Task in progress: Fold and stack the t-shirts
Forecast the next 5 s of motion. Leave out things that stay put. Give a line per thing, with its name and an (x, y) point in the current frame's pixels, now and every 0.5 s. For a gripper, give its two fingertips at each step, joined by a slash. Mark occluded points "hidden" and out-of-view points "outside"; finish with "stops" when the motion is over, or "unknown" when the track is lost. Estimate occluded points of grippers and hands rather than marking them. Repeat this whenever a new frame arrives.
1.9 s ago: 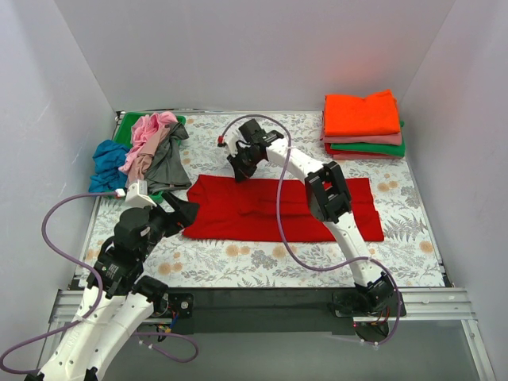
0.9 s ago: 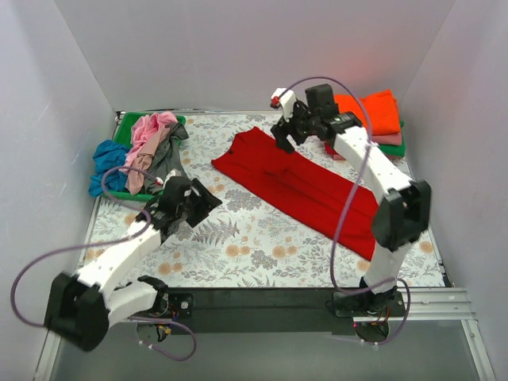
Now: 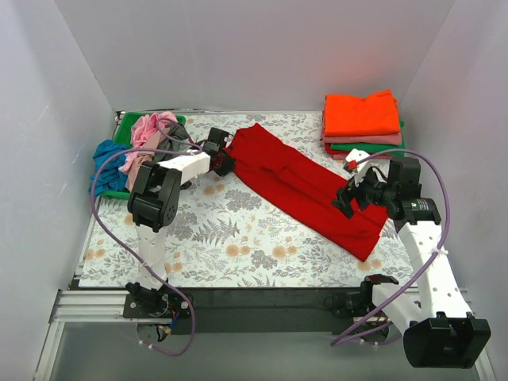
red t-shirt: (306, 190) (282, 180) (282, 179) (282, 179) (282, 179) (271, 196) (265, 204) stops
robot's left gripper: (230, 170)/(231, 169) (213, 155)/(224, 148) (265, 194)/(276, 199) (275, 248)/(290, 242) (299, 235)/(302, 234) (266, 253)/(267, 252) (244, 251)/(258, 253) (254, 289)/(266, 305) (249, 273)/(262, 287) (252, 279)/(261, 290) (258, 281)/(259, 282)
robot's right gripper: (331, 201)/(347, 181) (327, 229)/(335, 206) (341, 222)/(352, 206) (346, 217)/(362, 205) (346, 216)/(362, 204) (345, 221)/(360, 206) (321, 259)/(320, 233) (323, 271)/(315, 250) (323, 270)/(316, 249) (322, 271)/(315, 251) (321, 272)/(314, 253)

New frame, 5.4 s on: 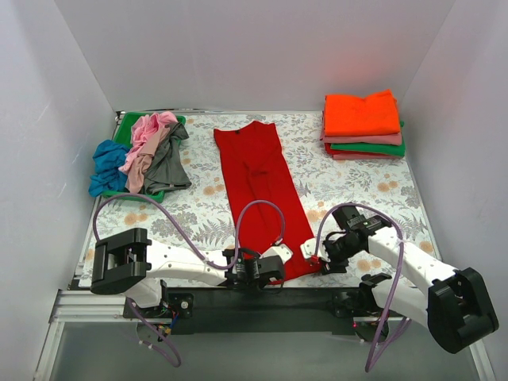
red t-shirt: (265, 204) (263, 203) (260, 193) (258, 180) (258, 177) stops
robot's left gripper: (256, 283)/(257, 284) (254, 286)/(256, 287) (251, 246)/(252, 247) (235, 199)/(237, 199) (236, 192)/(238, 193) (214, 169)/(231, 170) (237, 212)/(247, 231) (237, 216)/(243, 233) (239, 216)/(242, 226) stops
robot's right gripper: (323, 274)/(317, 260) (316, 264)/(316, 264) (302, 226)/(302, 226) (289, 177)/(289, 177) (286, 172)/(286, 172) (291, 161)/(301, 152) (301, 206)/(301, 191) (300, 212)/(299, 196) (296, 219)/(294, 203) stops

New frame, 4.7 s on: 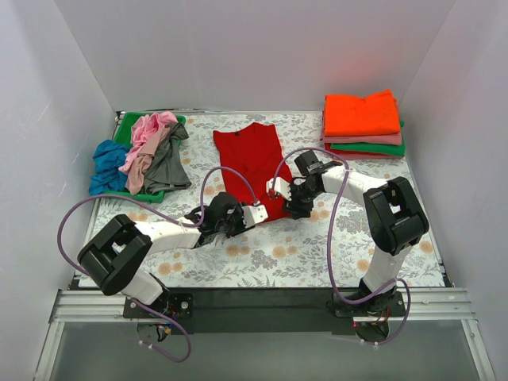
red t-shirt: (256, 174) (255, 174) (255, 174) (257, 176) (274, 198) (276, 199) (276, 181) (272, 167) (267, 162) (263, 159) (262, 158)
robot's left gripper: (241, 218)/(244, 226) (241, 216)/(245, 227) (241, 216)/(245, 227) (243, 220)/(245, 224) (251, 251)/(251, 253) (250, 228)/(250, 229) (247, 172)/(248, 173) (238, 153)/(239, 154) (232, 154)/(233, 155) (204, 121)/(228, 121) (209, 171)/(231, 170)
robot's right gripper: (294, 218)/(293, 206) (295, 217)/(294, 204) (294, 212)/(293, 199) (293, 206)/(293, 205) (311, 245)/(311, 245) (305, 205)/(305, 205) (295, 152)/(295, 152) (285, 138)/(285, 138) (273, 138)/(273, 138) (271, 131)/(289, 118) (278, 140)/(294, 133)

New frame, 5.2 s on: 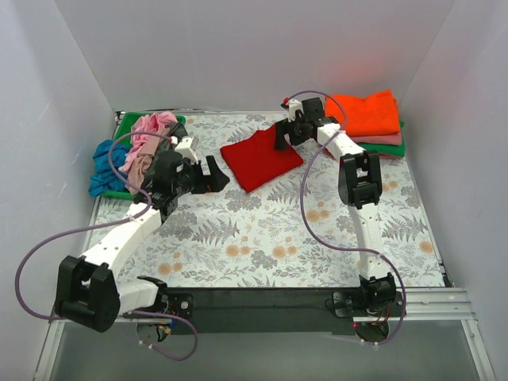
red t-shirt: (262, 158) (259, 162) (272, 157) (291, 140) (306, 131) (316, 117) (288, 133) (257, 152) (275, 194) (276, 198) (276, 201)
robot's left gripper: (208, 179)/(229, 178) (201, 184)/(223, 183) (197, 190)/(219, 190) (196, 193)/(218, 193) (195, 194)/(218, 194) (195, 195)/(217, 196) (195, 195)/(217, 196) (192, 196)/(215, 196) (196, 195)/(218, 196) (231, 232)/(250, 223) (256, 216)/(259, 214)
robot's right gripper: (276, 148)/(291, 141) (279, 155)/(279, 155) (290, 139)/(290, 139) (304, 118)/(304, 118) (315, 109)/(315, 109) (321, 97)/(321, 97) (295, 104)/(295, 104) (274, 140)/(274, 140) (305, 193)/(319, 184) stops

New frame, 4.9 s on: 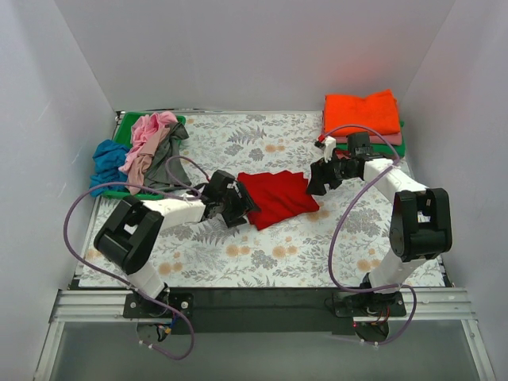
red t-shirt: (276, 198) (273, 211) (272, 221) (269, 217) (267, 215) (264, 216) (270, 202) (297, 154) (308, 133) (313, 123) (327, 106)
robot's left gripper: (246, 221)/(259, 211) (250, 229)/(252, 228) (246, 243)/(249, 242) (243, 244)/(245, 243) (239, 241)/(242, 239) (236, 242)/(240, 240) (224, 230)/(238, 224) (197, 206)/(221, 199) (193, 212)/(217, 205) stops
robot's right gripper: (306, 192)/(318, 183) (305, 191)/(316, 184) (285, 200)/(296, 197) (283, 189)/(283, 189) (278, 181)/(290, 173) (271, 193)/(278, 189) (282, 175)/(282, 175) (305, 124)/(305, 124) (316, 107)/(316, 107) (323, 93)/(323, 93) (348, 79)/(348, 79)

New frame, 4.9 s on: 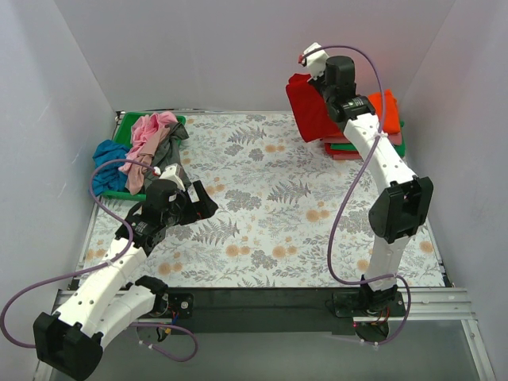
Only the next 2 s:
red t-shirt: (320, 107) (350, 102) (354, 111) (358, 112) (360, 113)
robot's left gripper: (192, 212)/(217, 205) (192, 212)/(217, 205) (193, 213)/(217, 206) (189, 195)/(215, 189) (170, 165)/(198, 158)
robot's right gripper: (334, 82)/(334, 82) (367, 73)/(367, 73) (367, 87)/(376, 81) (352, 101)/(376, 85) (368, 159)/(401, 153)

